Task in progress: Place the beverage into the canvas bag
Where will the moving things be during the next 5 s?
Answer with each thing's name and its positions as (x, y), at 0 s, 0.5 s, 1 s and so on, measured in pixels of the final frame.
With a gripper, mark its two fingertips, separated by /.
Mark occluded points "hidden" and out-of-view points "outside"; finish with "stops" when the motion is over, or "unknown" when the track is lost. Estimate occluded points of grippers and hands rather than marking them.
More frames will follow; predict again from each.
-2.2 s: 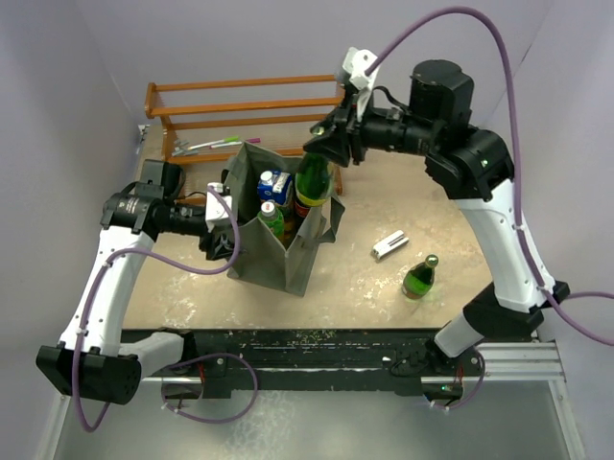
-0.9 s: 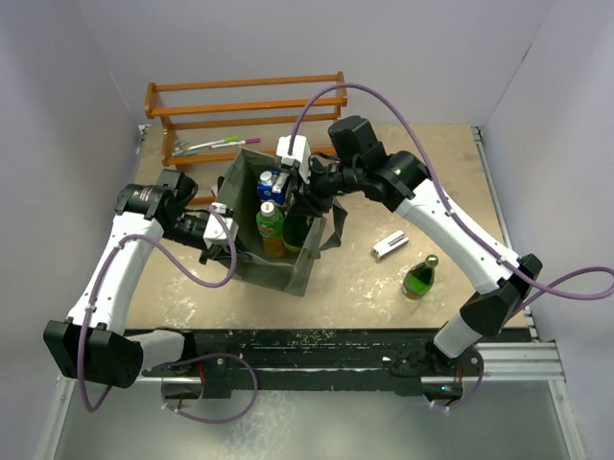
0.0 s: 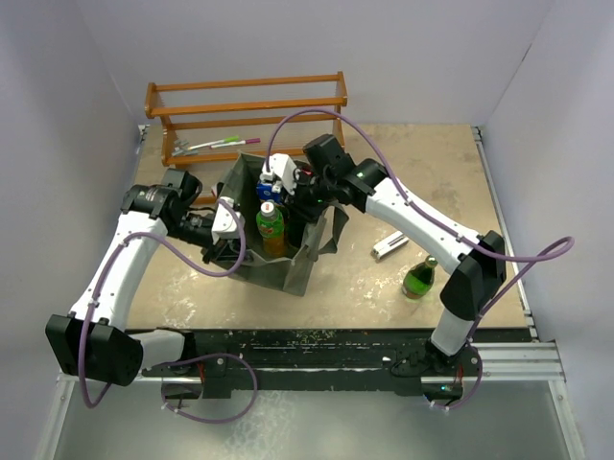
robot's left gripper: (254, 256)/(254, 258) (256, 251)/(255, 253) (256, 250)/(256, 253) (257, 245)/(256, 250) (257, 243)/(257, 248) (257, 239)/(256, 245) (255, 227)/(255, 249) (254, 225)/(254, 254) (246, 215)/(250, 250) (242, 212)/(248, 247) (238, 210)/(245, 245)
robot's right gripper: (291, 216)/(294, 207) (292, 223)/(295, 213) (293, 227)/(295, 217) (291, 216)/(296, 196) (290, 204)/(296, 181) (294, 194)/(301, 169) (354, 170)/(376, 143) (407, 198)/(441, 175) (410, 246)/(437, 222) (415, 264)/(437, 246) (421, 272)/(433, 261)

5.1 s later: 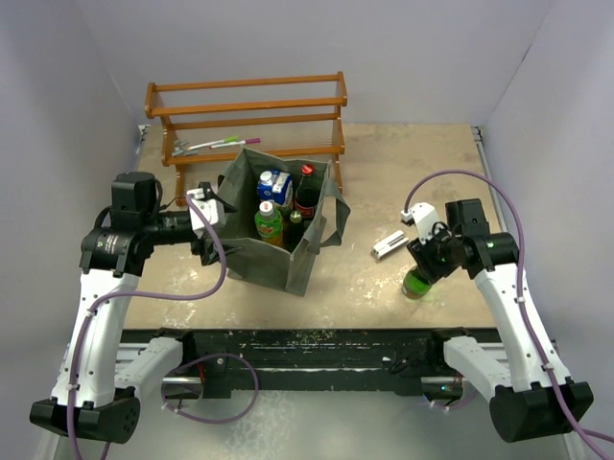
green glass bottle with red label: (419, 278) (421, 276) (411, 248) (401, 216) (373, 191) (322, 185) (278, 187) (270, 206) (267, 228) (274, 240) (278, 247)
robot's left gripper: (237, 210)/(244, 245) (237, 209)/(245, 245) (228, 200)/(242, 238) (216, 191)/(235, 226) (226, 200)/(238, 229) (232, 206)/(240, 236) (242, 218)/(246, 240) (245, 240)/(246, 244) (246, 250)/(246, 251) stops
robot's right gripper: (421, 272)/(433, 262) (423, 270)/(431, 263) (418, 239)/(426, 230) (410, 202)/(418, 192) (368, 159)/(374, 148) (286, 154)/(290, 141) (261, 163)/(264, 151) (252, 186)/(255, 175) (247, 211)/(249, 201) (256, 231)/(257, 221) (257, 237)/(258, 227)

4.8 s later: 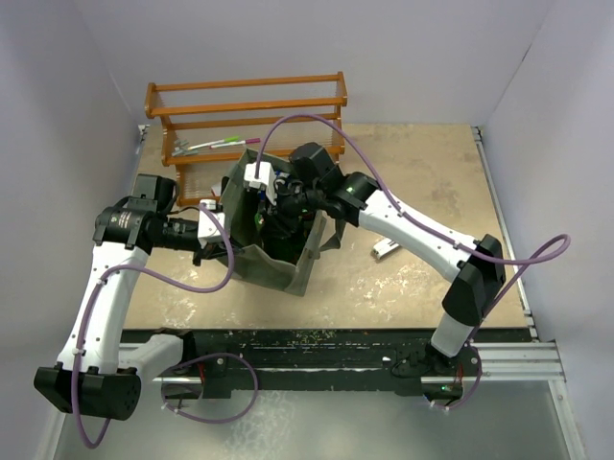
robot's left gripper: (245, 250)/(245, 250) (246, 250)/(246, 250) (246, 246)/(246, 246) (246, 246)/(246, 246) (245, 245)/(245, 245) (246, 244)/(246, 244) (246, 243)/(246, 243) (245, 244)/(245, 244) (245, 240)/(245, 240) (243, 221)/(244, 224) (228, 196)/(241, 220)
robot's right gripper: (257, 235)/(258, 225) (259, 241)/(260, 231) (258, 243)/(260, 233) (256, 245)/(258, 235) (259, 250)/(260, 241) (262, 252)/(262, 243) (258, 250)/(258, 229) (262, 243)/(262, 218) (318, 186)/(328, 156) (390, 171)/(417, 146) (408, 183)/(442, 162)

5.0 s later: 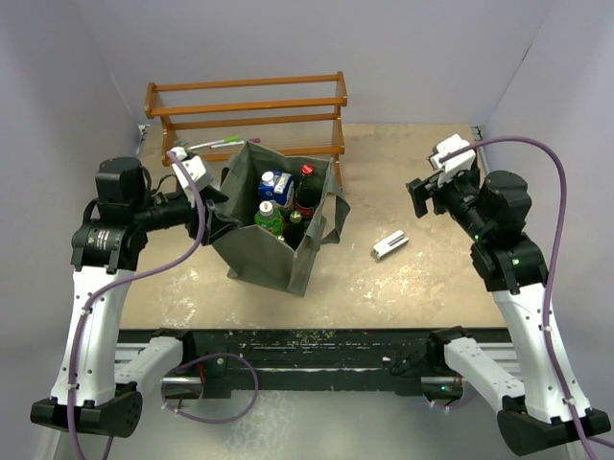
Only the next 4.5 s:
robot's left gripper: (228, 197)/(242, 220) (178, 166)/(214, 187) (152, 167)/(194, 179) (129, 167)/(176, 175) (128, 173)/(175, 182) (127, 175)/(174, 184) (132, 177)/(178, 188) stops
robot's right gripper: (408, 183)/(441, 162) (434, 181)/(478, 168) (442, 181)/(486, 170) (446, 179)/(492, 168) (452, 180)/(499, 171) (454, 184)/(501, 175) stops

